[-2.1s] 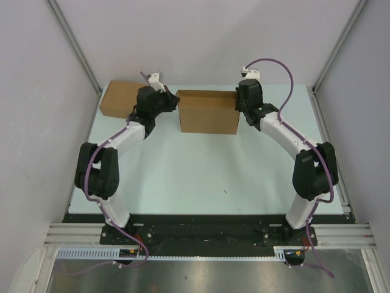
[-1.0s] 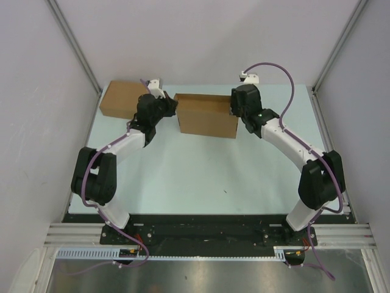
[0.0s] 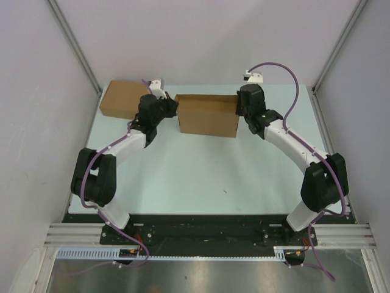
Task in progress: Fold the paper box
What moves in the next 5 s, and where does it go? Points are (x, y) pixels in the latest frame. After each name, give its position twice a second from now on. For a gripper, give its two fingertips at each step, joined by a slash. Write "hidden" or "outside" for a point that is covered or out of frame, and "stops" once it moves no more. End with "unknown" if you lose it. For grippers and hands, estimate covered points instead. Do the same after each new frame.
robot's left gripper: (177, 103)/(177, 103) (177, 103)/(177, 103) (177, 103)/(177, 103) (177, 103)/(177, 103) (177, 106)/(177, 106) (174, 109)/(178, 109) (166, 102)/(173, 102) (170, 104)/(176, 104) (174, 98)/(177, 98) (176, 100)/(176, 100) (177, 101)/(177, 101)

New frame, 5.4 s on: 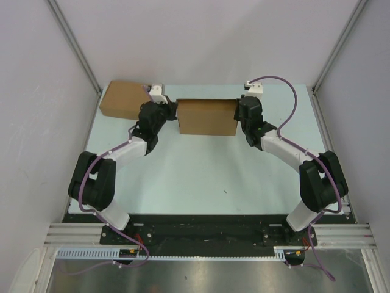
robot's left gripper: (177, 103)/(177, 103) (177, 106)/(177, 106) (177, 106)/(177, 106) (177, 107)/(177, 107) (177, 106)/(177, 106) (177, 106)/(177, 106) (177, 106)/(177, 106) (177, 106)/(177, 106) (177, 106)/(177, 106) (170, 109)/(176, 109) (161, 103)/(168, 102)
robot's right gripper: (240, 107)/(240, 107) (240, 108)/(240, 108) (239, 110)/(248, 111) (239, 114)/(249, 114) (239, 109)/(250, 109) (244, 103)/(244, 103) (238, 103)/(238, 103) (238, 105)/(238, 105) (239, 108)/(239, 108) (240, 109)/(240, 109) (244, 108)/(244, 108)

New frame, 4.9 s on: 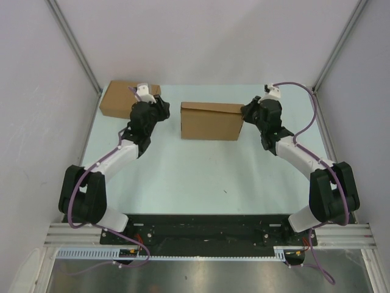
robot's left gripper: (161, 105)/(168, 103) (168, 101)/(174, 99) (178, 100)/(180, 100) (183, 105)/(183, 105) (183, 110)/(183, 110) stops
robot's right gripper: (243, 108)/(243, 108) (242, 109)/(242, 109) (240, 110)/(240, 110) (240, 110)/(240, 110) (239, 110)/(239, 110) (240, 110)/(240, 110) (240, 111)/(240, 111) (242, 112)/(250, 114) (250, 112)/(253, 113) (238, 108)/(238, 108) (236, 109)/(236, 109)

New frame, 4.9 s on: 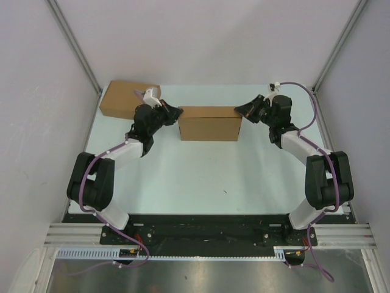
brown cardboard box: (210, 123) (210, 123) (210, 123) (209, 123) (209, 123) (209, 123) (208, 124) (206, 131) (203, 143) (202, 148) (202, 147)
robot's left gripper: (181, 110)/(181, 110) (182, 110)/(182, 110) (181, 109)/(182, 109) (170, 107)/(178, 105) (171, 116)/(180, 113) (176, 114)/(181, 112) (176, 114)/(181, 113) (175, 128)/(180, 127) (166, 164)/(173, 162) (163, 152)/(173, 147) (171, 154)/(180, 148)
robot's right gripper: (236, 109)/(236, 109) (237, 111)/(237, 111) (239, 109)/(241, 111) (246, 109)/(253, 113) (242, 112)/(249, 116) (245, 106)/(253, 110) (235, 111)/(240, 113) (236, 124)/(240, 125) (231, 166)/(240, 167) (234, 150)/(246, 153) (230, 146)/(239, 150)

